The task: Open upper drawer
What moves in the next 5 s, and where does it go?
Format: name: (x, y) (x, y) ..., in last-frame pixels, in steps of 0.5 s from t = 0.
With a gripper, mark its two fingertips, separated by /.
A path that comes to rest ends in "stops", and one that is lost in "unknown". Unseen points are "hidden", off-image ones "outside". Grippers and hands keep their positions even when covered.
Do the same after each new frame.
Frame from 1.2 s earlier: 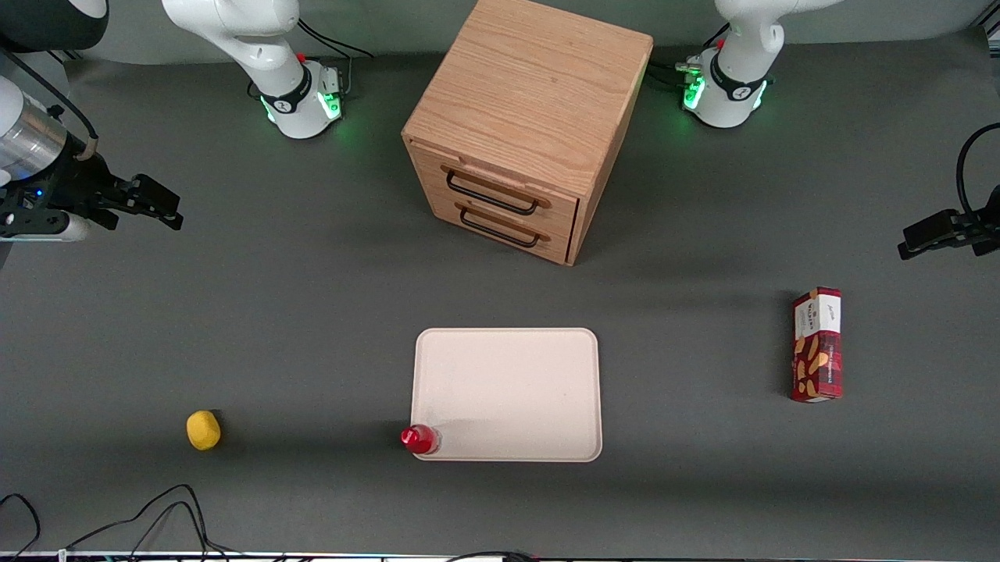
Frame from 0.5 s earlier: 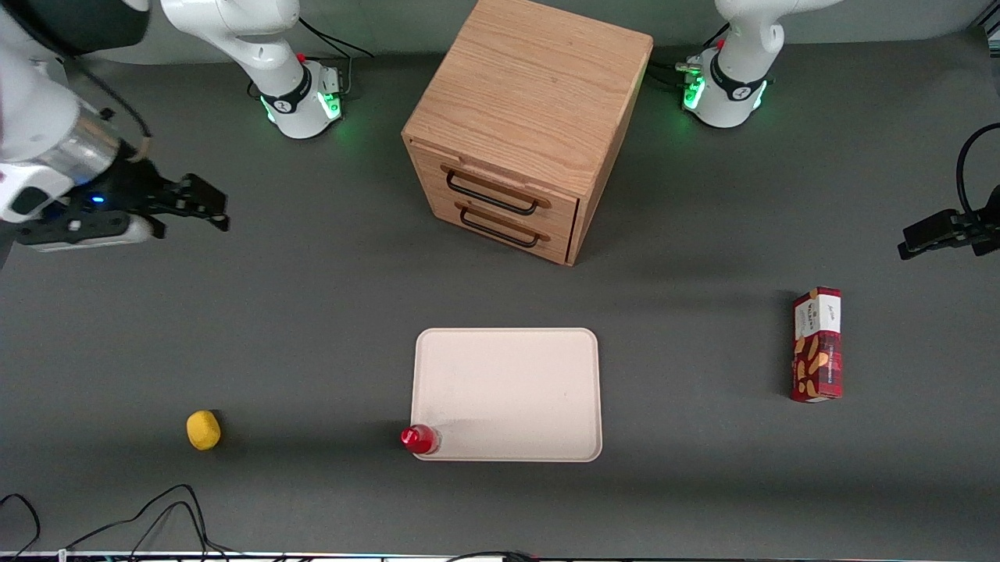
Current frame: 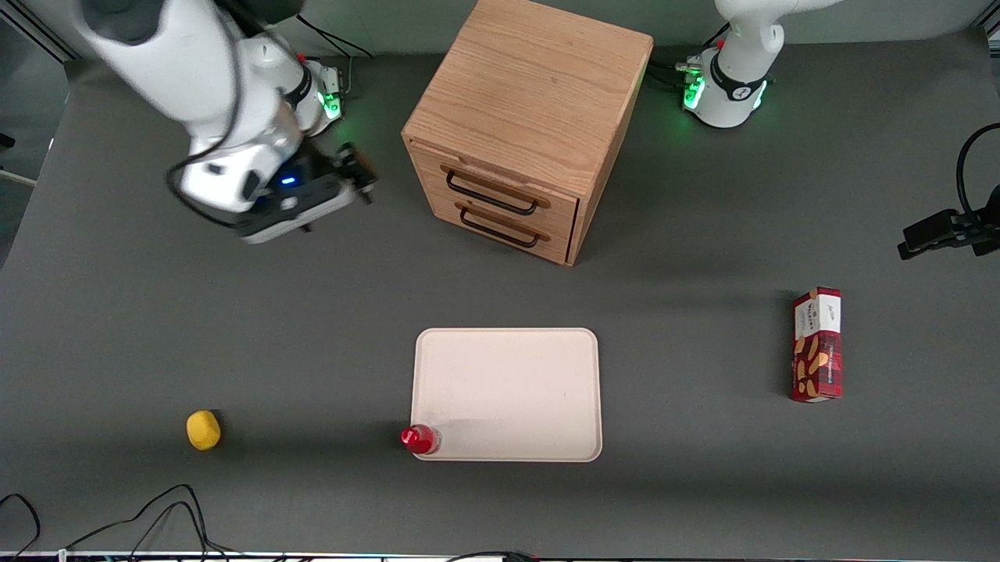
upper wooden drawer with black handle: (520, 137) (520, 137) (520, 137) (520, 137) (520, 137) (520, 137) (520, 137) (515, 148) (508, 163) (501, 178) (492, 198)
gripper: (311, 225)/(367, 200) (436, 193)/(477, 151) (448, 208)/(473, 159) (464, 229)/(485, 180) (471, 233)/(488, 186) (474, 237)/(490, 191) (475, 243)/(491, 198) (467, 258)/(483, 213) (455, 276)/(473, 231) (449, 295)/(470, 250) (432, 319)/(456, 274)

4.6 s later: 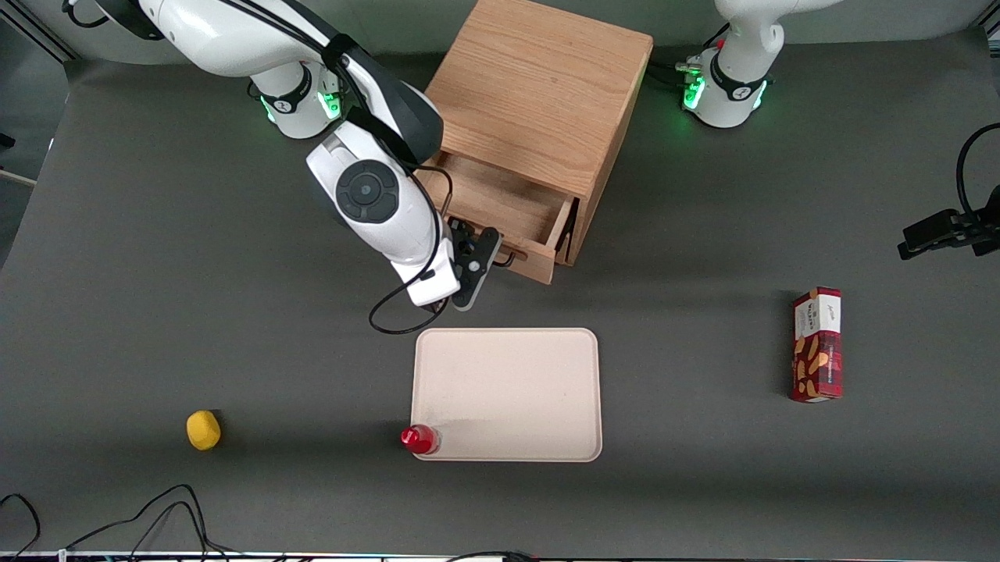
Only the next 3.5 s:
upper wooden drawer with black handle: (500, 181) (490, 201) (480, 221) (470, 240) stops
gripper: (446, 299)/(468, 254) (430, 323)/(455, 279) (417, 352)/(444, 307) (403, 368)/(432, 323) (403, 370)/(432, 325) (333, 381)/(378, 332) (200, 302)/(257, 272) (149, 242)/(204, 239)

